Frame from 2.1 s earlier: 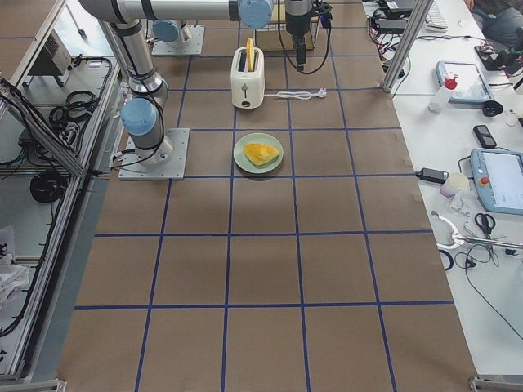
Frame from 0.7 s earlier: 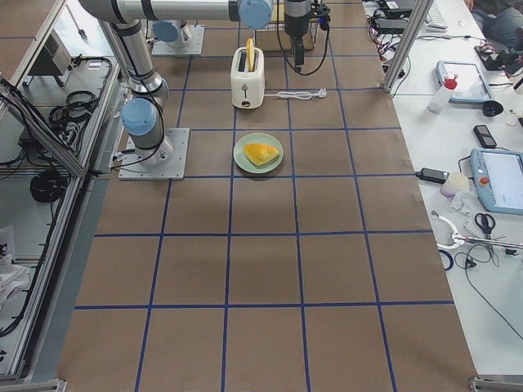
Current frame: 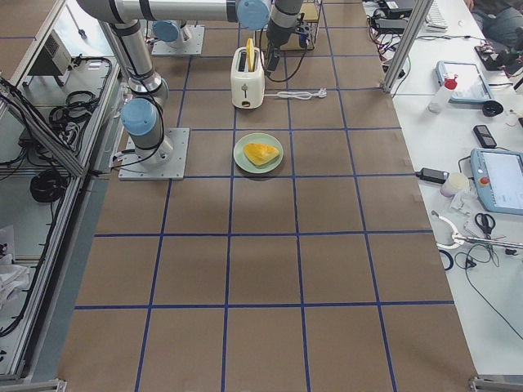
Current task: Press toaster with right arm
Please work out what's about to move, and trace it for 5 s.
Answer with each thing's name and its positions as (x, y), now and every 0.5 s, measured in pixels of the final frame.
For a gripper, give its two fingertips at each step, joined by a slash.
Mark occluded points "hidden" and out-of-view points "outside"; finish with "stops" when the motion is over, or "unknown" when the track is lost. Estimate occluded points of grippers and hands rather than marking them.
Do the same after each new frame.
black robot gripper: (268, 75)/(269, 73) (255, 71)/(256, 70) (250, 71)/(251, 70) (246, 72)/(248, 71) (246, 75)/(248, 75) (246, 79)/(248, 79) (246, 84)/(248, 84) stops

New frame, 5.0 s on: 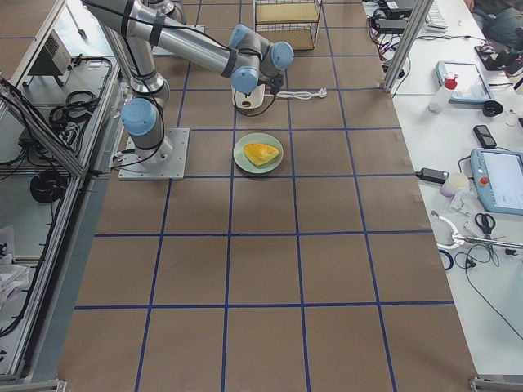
black robot gripper: (244, 84)/(245, 84) (245, 89)/(246, 89) (246, 93)/(248, 93) (248, 95)/(249, 95) (252, 90)/(254, 90) (257, 86)/(259, 85) (263, 81)/(264, 80) (272, 78)/(273, 76) (282, 75)/(283, 74) (292, 76)/(292, 74) (298, 75)/(298, 73)

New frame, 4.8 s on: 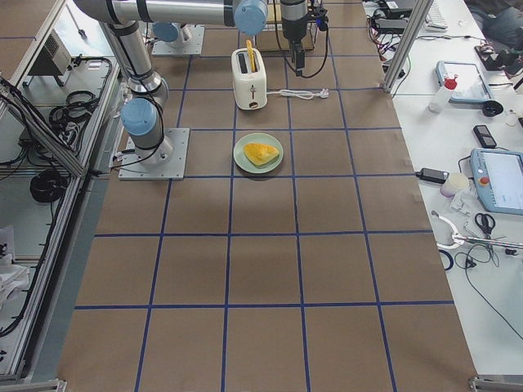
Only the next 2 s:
black robot gripper: (299, 76)/(299, 74) (295, 72)/(295, 70) (290, 68)/(290, 67) (287, 65)/(287, 64) (287, 65)/(287, 64)

